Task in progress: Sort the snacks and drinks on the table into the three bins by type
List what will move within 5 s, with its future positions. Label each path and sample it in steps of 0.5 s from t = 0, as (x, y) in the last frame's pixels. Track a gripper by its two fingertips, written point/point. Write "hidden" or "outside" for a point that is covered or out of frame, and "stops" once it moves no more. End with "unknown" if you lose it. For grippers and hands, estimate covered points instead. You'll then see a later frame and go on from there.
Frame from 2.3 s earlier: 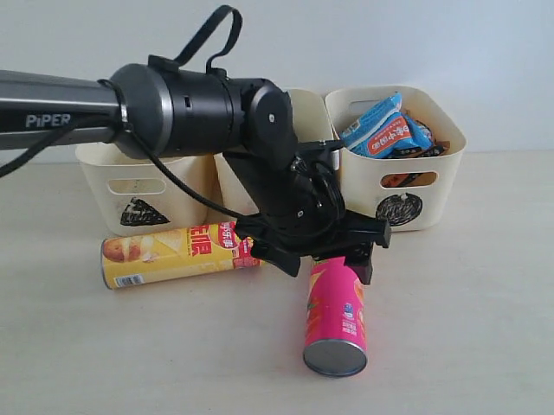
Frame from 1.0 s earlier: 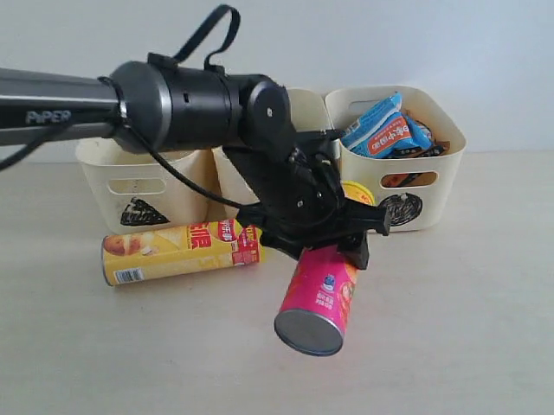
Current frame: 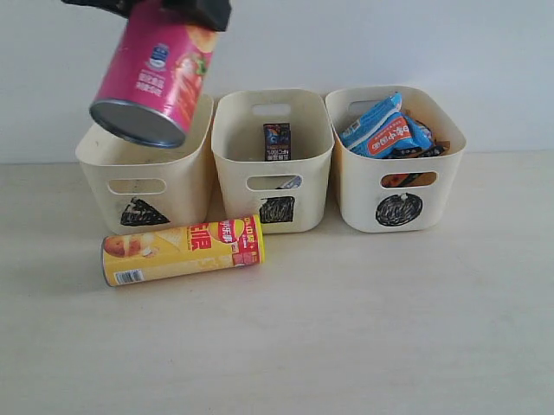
pink chip can: (163, 47) (158, 82) (153, 117) (149, 152) (156, 175) (156, 175) (156, 175) (156, 175) hidden hidden (156, 175)
robot's left gripper: (154, 17)/(221, 21) (83, 1)/(139, 3) (105, 69)/(150, 70) (112, 88)/(169, 89) (116, 46)/(126, 45) (90, 1)/(93, 2) (73, 72)/(75, 74) (95, 204)/(95, 208) (158, 211)/(162, 286) (186, 208)/(188, 280) (197, 224)/(194, 286)

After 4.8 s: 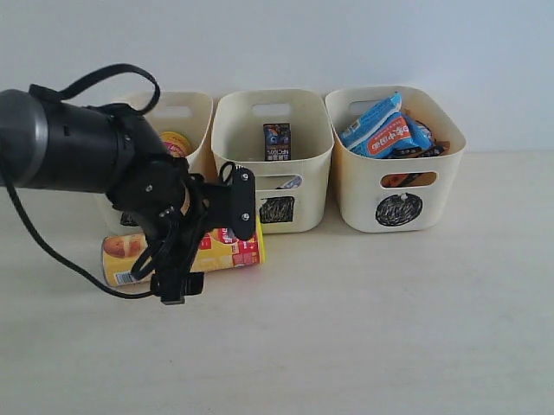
yellow chip can: (183, 252) (183, 251) (184, 252) (185, 258) (187, 265) (175, 239) (144, 164) (116, 91) (116, 75) (130, 117) (139, 154)
robot's left gripper: (193, 217)/(191, 286) (199, 231)/(198, 276) (192, 219)/(192, 222) (180, 212)/(187, 242) (196, 229)/(209, 286) (196, 247)/(207, 289) (156, 203)/(172, 248) (100, 56)/(149, 72) (110, 49)/(155, 53) (113, 85)/(162, 85) (116, 72)/(144, 72)

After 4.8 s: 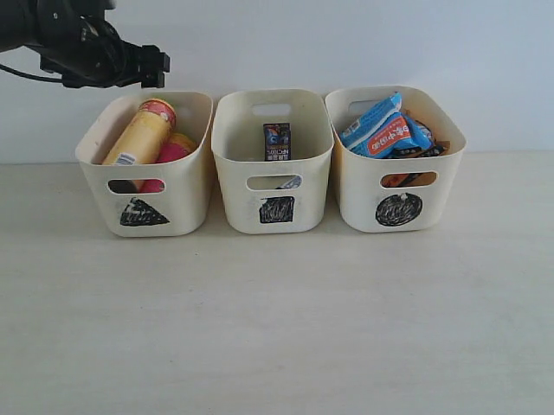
yellow chip can: (137, 150) (143, 160) stops
robot's left gripper: (111, 82)/(163, 82) (109, 58)/(112, 58) outside/(2, 30) outside outside outside outside outside outside stops

